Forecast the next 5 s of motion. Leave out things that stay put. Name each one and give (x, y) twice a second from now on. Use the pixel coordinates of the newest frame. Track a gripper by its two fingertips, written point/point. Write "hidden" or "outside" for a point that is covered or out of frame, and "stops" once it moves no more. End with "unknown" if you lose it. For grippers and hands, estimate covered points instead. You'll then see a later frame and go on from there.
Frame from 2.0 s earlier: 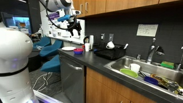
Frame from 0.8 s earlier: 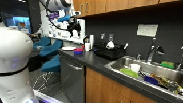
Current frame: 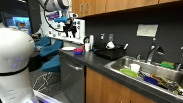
gripper: (74, 38)/(68, 37) (66, 39)/(59, 37) (67, 41)/(60, 40) (66, 45)/(59, 43) (68, 44)/(61, 43) (72, 43)/(65, 42) (79, 42)/(72, 42) (82, 44)/(76, 44) (81, 47)/(75, 46) (79, 48)/(73, 47) (80, 49)/(74, 48)

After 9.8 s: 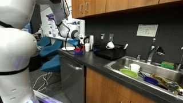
purple bowl: (79, 50) (79, 50) (78, 50) (78, 50) (78, 50) (78, 50) (77, 50) (76, 49) (76, 49) (76, 46) (80, 42)
gripper: (81, 51)/(76, 49) (80, 51)/(75, 49) (79, 50)/(75, 48) (80, 50)/(75, 48) (80, 50)/(76, 48) (80, 51)/(76, 49) (79, 51)/(77, 50) (78, 51)/(78, 50) (78, 50)/(78, 50) (78, 48)/(78, 48) (80, 43)/(80, 43)

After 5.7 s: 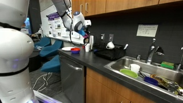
purple bowl: (85, 35) (93, 37) (96, 38) (96, 41) (97, 43) (98, 43) (98, 44) (100, 50) (102, 50) stops
gripper: (88, 35)/(88, 35) (96, 37)/(96, 37) (99, 38)/(99, 38) (98, 41)/(98, 41) (100, 43)/(100, 43) (101, 42)/(100, 42) (100, 43)/(100, 43) (102, 44)/(101, 44) (100, 44)/(97, 45) (96, 38)/(92, 37) (89, 38)/(84, 37)

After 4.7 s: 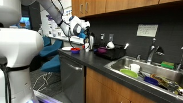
gripper: (95, 37)/(90, 36) (83, 40)/(78, 38) (75, 44)/(71, 41) (76, 50)/(72, 46) (75, 50)/(70, 46) (74, 50)/(69, 47) (74, 49)/(69, 47) (75, 48)/(69, 48) (71, 48)/(64, 47) (66, 49)/(59, 48) (67, 50)/(60, 49)

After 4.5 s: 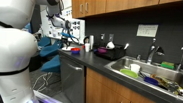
gripper: (66, 49)/(59, 48) (67, 50)/(60, 49) (69, 48)/(63, 48) (69, 48)/(64, 48) (70, 49)/(65, 49) (70, 50)/(65, 50) (71, 49)/(65, 50) (71, 49)/(66, 49) (71, 49)/(66, 50) (72, 50)/(66, 50) (72, 50)/(67, 51)

